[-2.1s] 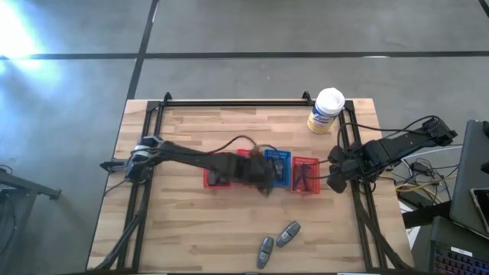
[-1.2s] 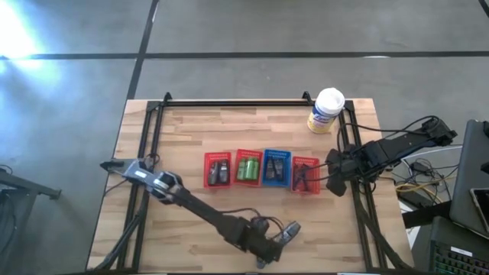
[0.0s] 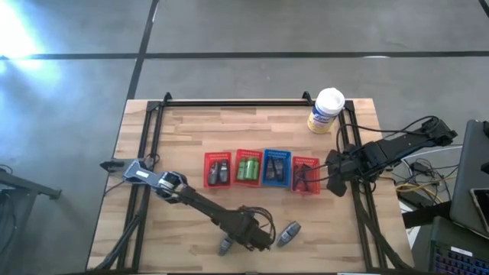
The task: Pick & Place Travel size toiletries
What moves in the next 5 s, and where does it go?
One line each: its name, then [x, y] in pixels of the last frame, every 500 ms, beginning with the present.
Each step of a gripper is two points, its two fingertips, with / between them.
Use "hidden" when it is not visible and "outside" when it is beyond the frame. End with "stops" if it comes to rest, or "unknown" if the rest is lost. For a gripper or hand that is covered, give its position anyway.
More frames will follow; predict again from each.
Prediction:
gray toiletry bottle: [228, 241] [215, 191] [214, 173] [213, 170] stops
gray toiletry bottle: [288, 234] [288, 234] [288, 234] [288, 234] [288, 234] [288, 234] [288, 234] hidden hidden hidden [238, 172]
robot's left gripper: [232, 227]/[240, 234] [218, 179]/[227, 184] [213, 161]/[222, 162] [209, 158]/[222, 159] [222, 166]/[236, 173] [219, 178]/[232, 186] [216, 188]/[227, 200] [217, 186]/[227, 199] [213, 196]/[222, 211] [212, 201]/[218, 221] [213, 182]/[223, 196]
robot's right gripper: [330, 181]/[338, 165] [329, 181]/[338, 166] [328, 181]/[337, 167] [316, 194]/[323, 180] [327, 224]/[317, 206] [306, 237]/[293, 223] [291, 241]/[278, 227] [288, 245]/[277, 231] [283, 239]/[279, 232] [250, 197]/[253, 190] [231, 164]/[233, 157]

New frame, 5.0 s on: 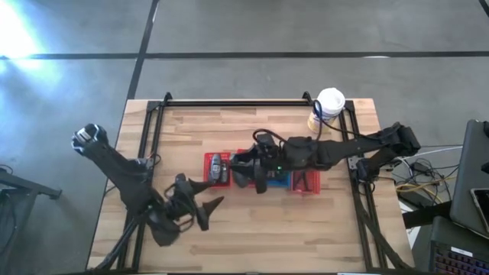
gray toiletry bottle: [238, 172] [236, 168] [233, 166] [227, 164] [226, 161] [224, 158] [222, 158] [220, 166] [219, 170] [220, 173] [220, 176]
robot's left gripper: [213, 182]/[223, 196] [222, 165]/[231, 182] [225, 161]/[233, 178] [227, 160]/[234, 176] [228, 162]/[233, 174] [214, 154]/[222, 159] [221, 163]/[228, 164] [219, 170]/[227, 171] [215, 172]/[223, 174] [213, 178]/[222, 180] [214, 178]/[224, 180]
robot's right gripper: [231, 164]/[233, 157] [230, 162]/[231, 155] [226, 160]/[227, 152] [221, 160]/[222, 153] [221, 162]/[222, 154] [238, 153]/[246, 138] [255, 144]/[266, 132] [255, 146]/[266, 134] stops

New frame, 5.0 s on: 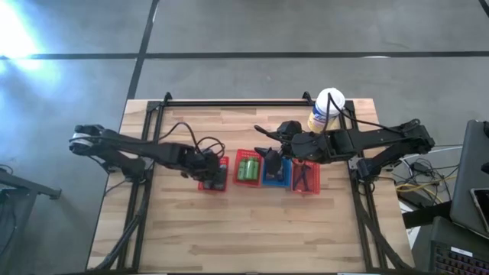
robot's left gripper: [214, 178]/[224, 180] [215, 170]/[224, 176] [210, 160]/[216, 169] [201, 149]/[203, 156] [189, 138]/[190, 146] [189, 143]/[191, 151] [189, 143]/[192, 151] [190, 145]/[192, 157] [192, 149]/[194, 162] stops
robot's right gripper: [257, 148]/[267, 135] [265, 155]/[274, 140] [294, 158]/[299, 146] [311, 146]/[316, 138] [332, 133]/[336, 127] [328, 136]/[332, 129] [322, 140]/[328, 131] [319, 142]/[327, 131] [319, 143]/[327, 130] [319, 142]/[327, 131] [318, 147]/[321, 135]

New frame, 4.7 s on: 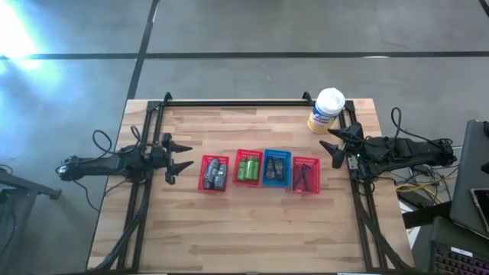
robot's right gripper: [319, 142]/[327, 131] [320, 158]/[320, 144] [311, 166]/[309, 155] [308, 170]/[307, 157] stops

